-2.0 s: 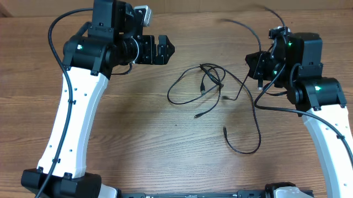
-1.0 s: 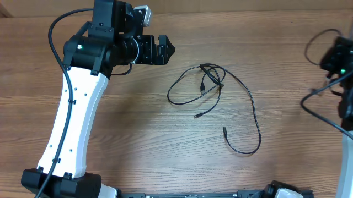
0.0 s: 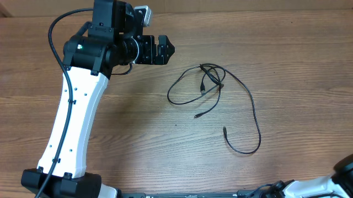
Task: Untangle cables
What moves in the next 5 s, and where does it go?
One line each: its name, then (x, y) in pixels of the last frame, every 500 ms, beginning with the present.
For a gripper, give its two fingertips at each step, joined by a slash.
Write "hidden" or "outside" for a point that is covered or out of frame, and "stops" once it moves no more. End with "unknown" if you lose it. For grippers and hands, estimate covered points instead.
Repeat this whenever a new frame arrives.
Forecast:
thin black cable: hidden hidden hidden (349, 110) (315, 99) (302, 95) stops
robot's right gripper: outside outside outside outside (287, 66)/(304, 83) (233, 70)/(254, 79) (225, 79)/(249, 86) (225, 89)/(248, 96) (256, 82)/(256, 82) (260, 89)/(260, 89) (265, 91)/(265, 91)

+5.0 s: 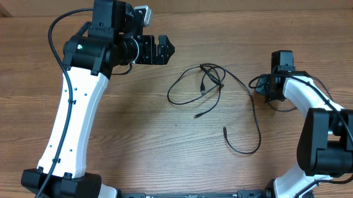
thin black cable: (301, 95) (301, 95) (332, 102) (334, 103) (335, 104) (336, 105) (336, 106) stops
robot's right gripper: (265, 91)/(265, 91) (266, 94)/(266, 94) (314, 95)/(314, 95) (347, 106)/(347, 106) (313, 79)/(313, 79) (300, 103)/(300, 103) (311, 103)/(311, 103) (321, 109)/(321, 109) (276, 77)/(281, 80) (214, 83)/(227, 83) (209, 79)/(215, 76)

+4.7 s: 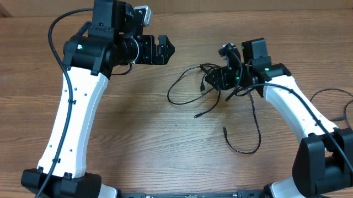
black cable with white tag: (233, 105) (234, 106) (235, 107) (229, 104) (221, 101) (213, 97) (205, 84) (197, 72) (194, 63) (212, 69) (225, 69)
black cable with silver USB plug: (199, 89) (199, 88) (199, 87) (196, 89) (192, 92) (187, 95) (177, 94) (167, 93) (166, 93) (199, 94) (226, 94)
robot's left gripper: (146, 49)/(174, 49) (146, 49)/(174, 49) (146, 49)/(174, 48) (148, 49)/(172, 49) (159, 61)/(179, 59) (161, 60)/(185, 52) (134, 51)/(143, 46) (112, 50)/(112, 50) (117, 74)/(139, 56) (129, 76)/(152, 59) (129, 78)/(152, 61)
robot's right gripper: (208, 80)/(219, 76) (212, 81)/(216, 79) (216, 77)/(216, 77) (206, 61)/(206, 61) (203, 49)/(203, 49) (192, 57)/(192, 57) (197, 64)/(197, 64) (236, 66)/(236, 66) (241, 31)/(241, 31) (258, 17)/(258, 17) (201, 68)/(201, 68)

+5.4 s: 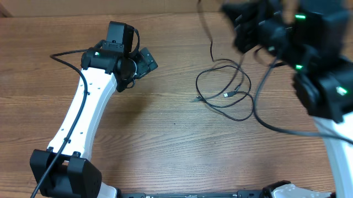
black cable with white tag: (222, 50) (251, 23) (309, 46) (320, 53) (320, 48) (320, 48) (320, 48) (320, 48) (320, 48) (331, 37) (324, 34)
black cable with silver USB plug: (225, 94) (225, 94) (234, 89) stops
robot's right gripper: (230, 5)/(230, 5) outside outside (341, 30)/(342, 30) (312, 31)/(336, 39) (272, 38)/(292, 44) (279, 43)/(279, 43) (288, 35)/(312, 41) (271, 58)/(272, 59) outside (303, 28)/(324, 40)

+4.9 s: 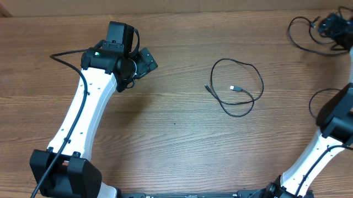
black cable with silver USB plug: (236, 89) (236, 89) (236, 89) (231, 74) (233, 57) (242, 45) (244, 48) stops
robot's right gripper: (317, 24)/(339, 37) (249, 59)/(270, 63) (246, 93)/(268, 88) (256, 88)/(256, 88) (255, 54)/(255, 54) (282, 54)/(282, 54) (256, 54)/(276, 57) (296, 8)/(330, 13) (282, 67)/(318, 64) (274, 126)/(313, 118) (268, 128)/(304, 117)

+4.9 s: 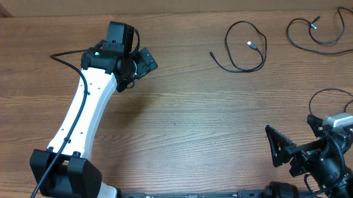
robot's left gripper: (129, 81)/(152, 64) (129, 81)/(152, 64) (129, 81)/(152, 64) (129, 81)/(152, 64) (129, 81)/(152, 64) (129, 81)/(152, 64) (129, 81)/(152, 64) (129, 81)/(152, 64) (129, 81)/(152, 64) (123, 71)/(150, 61) (93, 94)/(128, 91)
robot's right gripper: (268, 128)/(306, 117) (270, 122)/(307, 111) (267, 98)/(301, 89) (265, 110)/(295, 106) (267, 107)/(292, 110) (264, 109)/(291, 112) (260, 110)/(290, 111) stops

